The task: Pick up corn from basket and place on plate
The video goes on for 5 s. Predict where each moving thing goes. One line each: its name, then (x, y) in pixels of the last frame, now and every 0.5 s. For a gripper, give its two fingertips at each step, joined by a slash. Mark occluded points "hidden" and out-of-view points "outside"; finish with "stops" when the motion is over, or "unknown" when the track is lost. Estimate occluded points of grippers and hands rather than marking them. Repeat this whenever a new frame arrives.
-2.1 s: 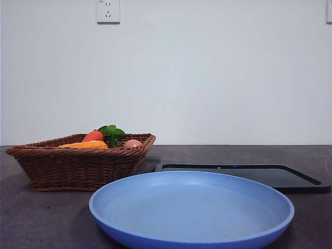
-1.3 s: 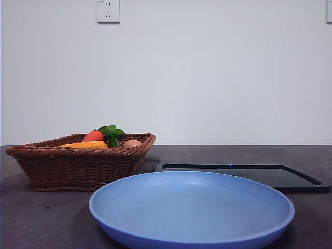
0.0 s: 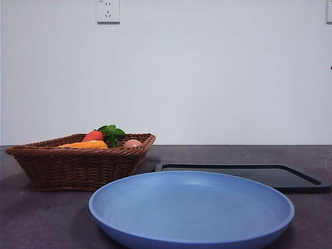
blue plate: (191, 211) (191, 211) (195, 214) (203, 179) (210, 103) (221, 63) (228, 62) (230, 66) (240, 90) (213, 119) (203, 125)
orange-yellow corn cob: (83, 149) (83, 149) (83, 149) (83, 149) (83, 149) (83, 149) (83, 149) (85, 148) (84, 126) (132, 81) (178, 96)
left gripper: outside outside outside outside (17, 65)/(42, 63) (57, 127)/(87, 127) (69, 150)/(97, 153) (69, 155)/(90, 157) (73, 129)/(94, 132) (119, 84)/(146, 83) (164, 99)/(194, 98)
right gripper: outside (280, 131)/(306, 150) (257, 188)/(275, 200) (260, 166)/(266, 171) (269, 96)/(274, 101) (285, 58)/(290, 64) (288, 56)/(293, 61) (287, 59)/(293, 65) (294, 74)/(300, 80) (267, 108)/(272, 113) (256, 118)/(261, 122)

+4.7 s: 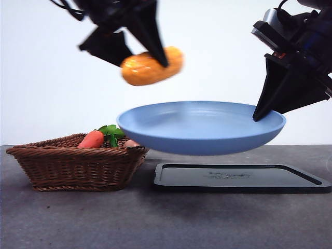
blue plate: (201, 128) (204, 124) (205, 122) (221, 123) (230, 159) (232, 169) stops
orange-yellow corn cob: (152, 66) (189, 108) (189, 107) (205, 111) (217, 149) (217, 158) stops
left gripper: (137, 70)/(167, 66) (175, 111)/(206, 111) (174, 107)/(211, 97) (164, 36)/(173, 32) outside outside outside outside outside outside outside
right gripper: (255, 120)/(260, 124) (257, 117)/(262, 121) (258, 117)/(263, 121) (270, 120)/(274, 123) (275, 155)/(280, 158) (272, 161)/(284, 167) (285, 98)/(307, 110) outside outside outside outside

